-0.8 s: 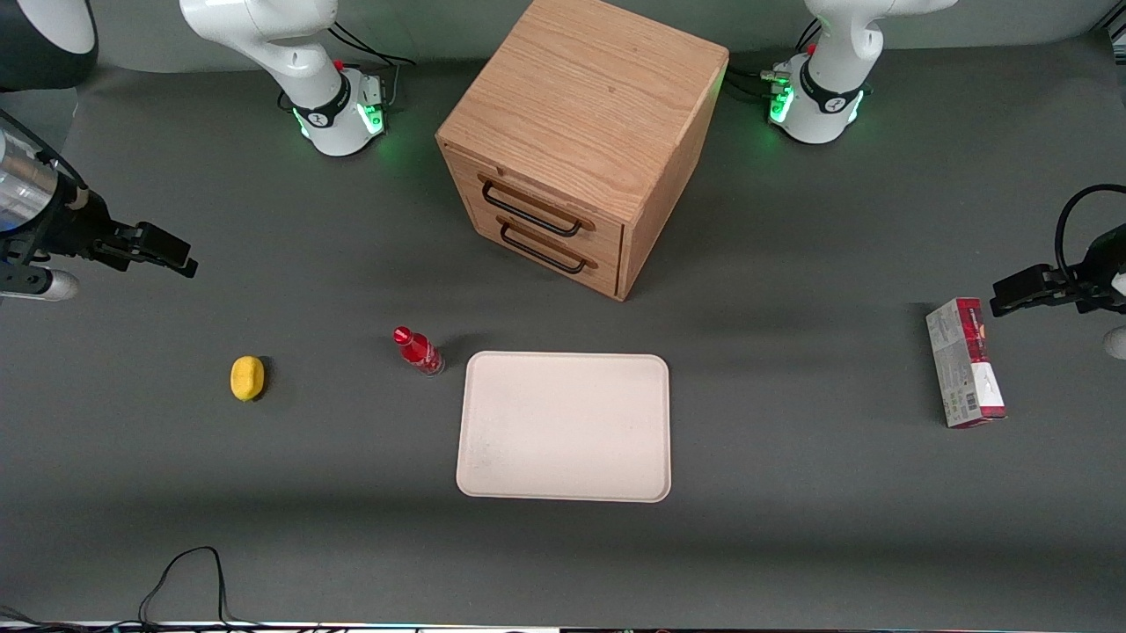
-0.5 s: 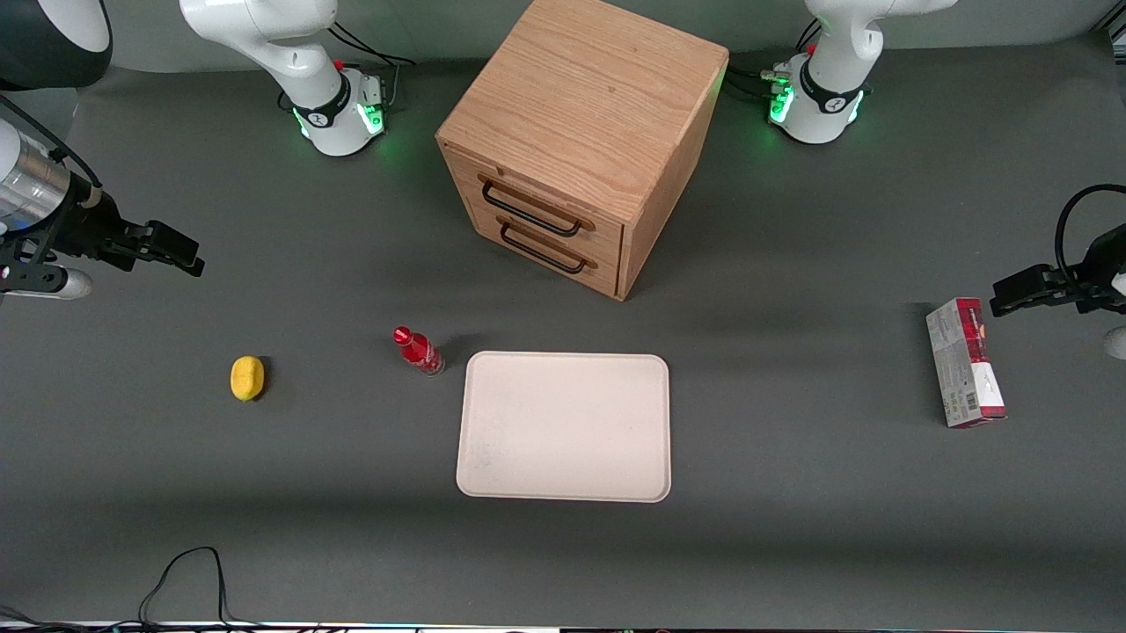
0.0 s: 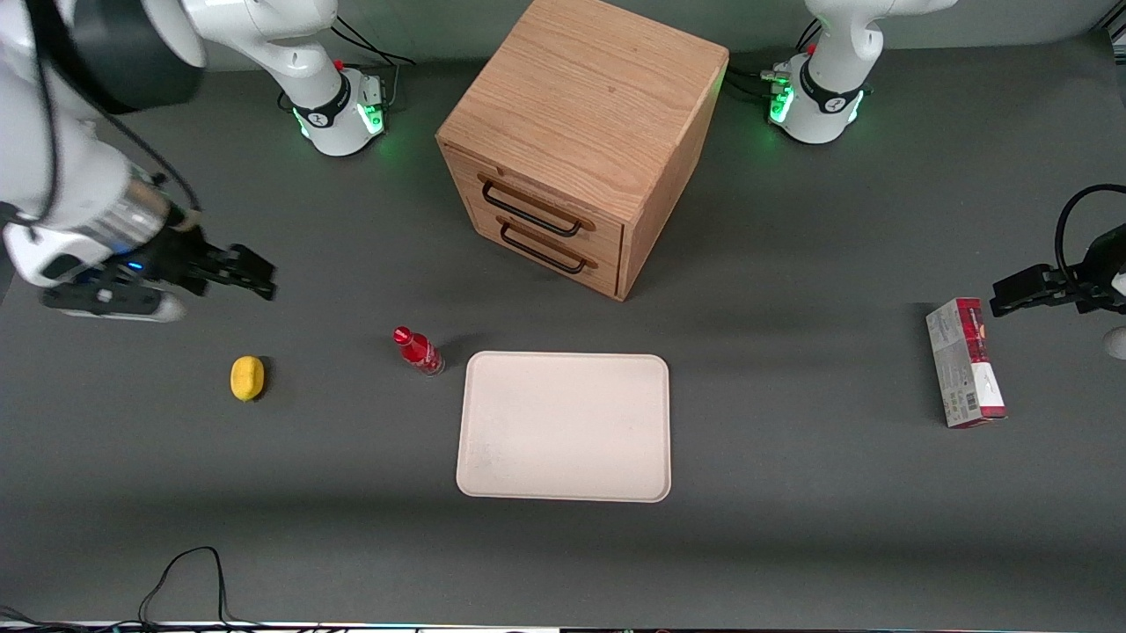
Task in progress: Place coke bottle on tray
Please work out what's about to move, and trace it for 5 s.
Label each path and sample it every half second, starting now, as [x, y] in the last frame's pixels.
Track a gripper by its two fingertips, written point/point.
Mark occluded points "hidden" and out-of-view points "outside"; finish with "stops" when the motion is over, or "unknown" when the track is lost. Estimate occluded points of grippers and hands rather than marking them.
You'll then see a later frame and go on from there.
red coke bottle: [419, 352] [419, 352] [419, 352] [419, 352] [419, 352] [398, 361] [364, 361] [381, 377] [426, 415] [470, 453] [476, 455]
gripper: [205, 290]/[268, 294] [341, 364]/[398, 363] [375, 366]/[430, 363] [384, 341]/[434, 338] [391, 340]/[422, 338] [382, 354]/[400, 354] [320, 330]/[342, 331] [348, 367]/[371, 367] [419, 402]/[442, 399] [450, 441]/[470, 438] [449, 450]/[483, 446]

